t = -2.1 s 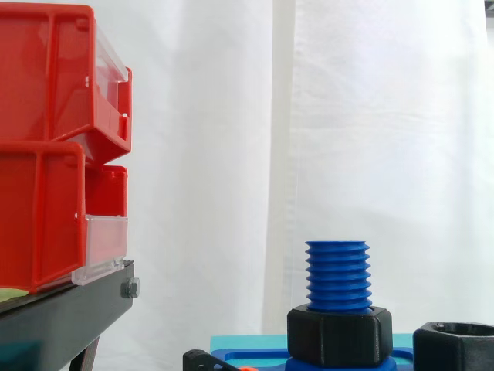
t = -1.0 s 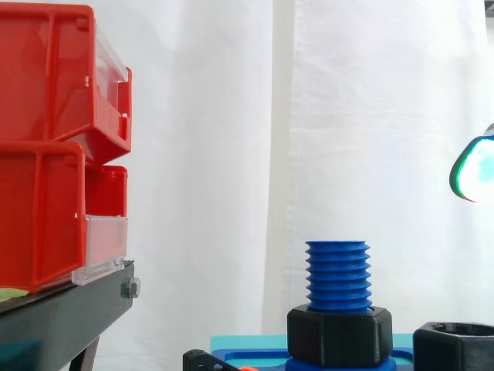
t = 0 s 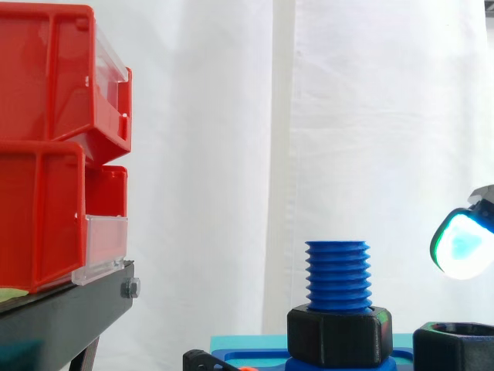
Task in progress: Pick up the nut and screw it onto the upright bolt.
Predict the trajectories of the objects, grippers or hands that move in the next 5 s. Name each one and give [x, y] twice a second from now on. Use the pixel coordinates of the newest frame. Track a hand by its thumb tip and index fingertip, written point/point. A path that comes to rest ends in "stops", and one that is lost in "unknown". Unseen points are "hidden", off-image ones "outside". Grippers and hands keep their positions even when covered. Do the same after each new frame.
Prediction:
black hex nut: [468, 352] [468, 352] [468, 352] [468, 352] [468, 352] [468, 352] [468, 352] [468, 352] [470, 352] [467, 346] [485, 290]
five-fingered robot hand: [492, 274]/[457, 270] [492, 292]/[440, 281] [492, 304]/[427, 288] [492, 319]/[425, 301] [492, 328]/[424, 309] [492, 333]/[423, 312] [492, 343]/[422, 322] [492, 352]/[422, 331] [492, 356]/[428, 335] [492, 352]/[425, 331] [492, 282]/[438, 284]

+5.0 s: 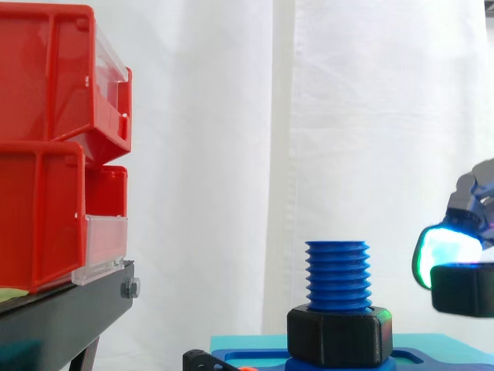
black hex nut: [485, 290] [448, 159] [386, 34] [350, 28] [299, 81] [300, 116] [320, 176] [326, 189] [336, 207] [341, 209] [335, 197]
five-fingered robot hand: [492, 282]/[438, 284] [469, 138]/[402, 182] [421, 9]/[333, 81] [386, 13]/[296, 74] [340, 46]/[253, 124] [336, 82]/[258, 152] [358, 145]/[271, 206] [364, 158]/[276, 220] [373, 177]/[283, 240] [378, 181]/[290, 254] [371, 164]/[285, 240]

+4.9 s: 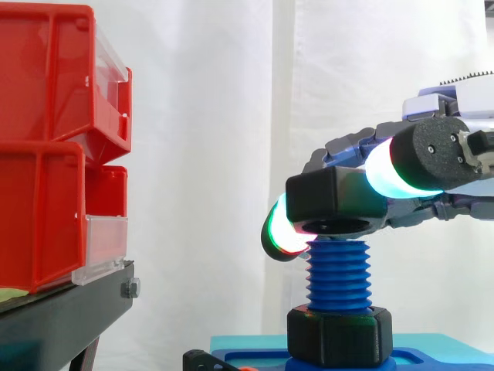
black hex nut: [337, 202] [326, 174] [329, 186] [330, 195] [331, 202] [335, 209] [337, 213] [339, 219] [343, 227] stops
five-fingered robot hand: [373, 170]/[287, 245] [365, 142]/[276, 221] [367, 155]/[279, 229] [367, 167]/[281, 235] [368, 177]/[281, 240] [373, 184]/[283, 246] [375, 189]/[283, 249] [377, 198]/[286, 254] [383, 209]/[289, 262] [383, 213]/[291, 265] [387, 222]/[294, 272]

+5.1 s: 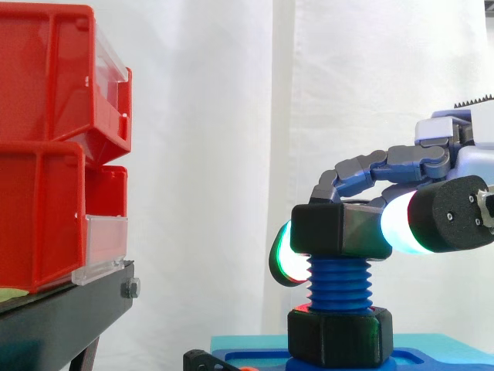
five-fingered robot hand: [388, 224]/[295, 274] [389, 226]/[296, 276] [384, 180]/[283, 264] [378, 134]/[270, 251] [370, 37]/[249, 192] [374, 37]/[252, 199] [377, 60]/[262, 220] [373, 77]/[271, 226] [367, 100]/[286, 233] [359, 123]/[297, 240] [357, 132]/[306, 244]

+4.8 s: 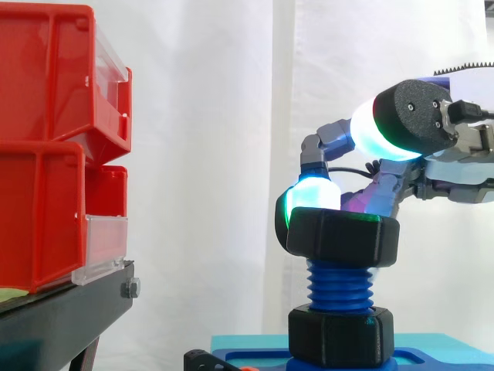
five-fingered robot hand: [358, 131]/[301, 241] [356, 134]/[313, 249] [357, 155]/[327, 261] [342, 100]/[290, 217] [331, 59]/[236, 189] [324, 97]/[213, 243] [333, 90]/[219, 250] [347, 108]/[239, 274] [345, 121]/[244, 269] [342, 138]/[256, 269] [339, 155]/[271, 268]

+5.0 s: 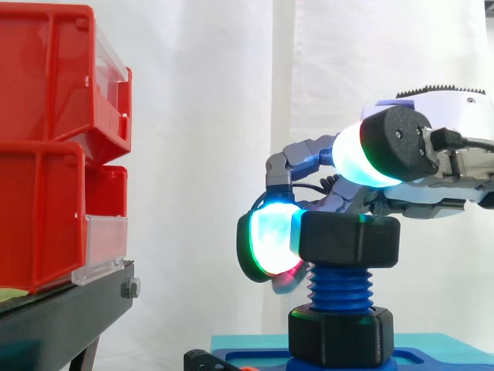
five-fingered robot hand: [339, 155]/[271, 268] [337, 166]/[303, 281] [337, 164]/[301, 270] [335, 129]/[262, 239] [334, 95]/[222, 208] [336, 75]/[193, 195] [377, 87]/[212, 232] [382, 91]/[215, 233] [378, 109]/[242, 247] [375, 122]/[256, 254] [369, 132]/[278, 259]

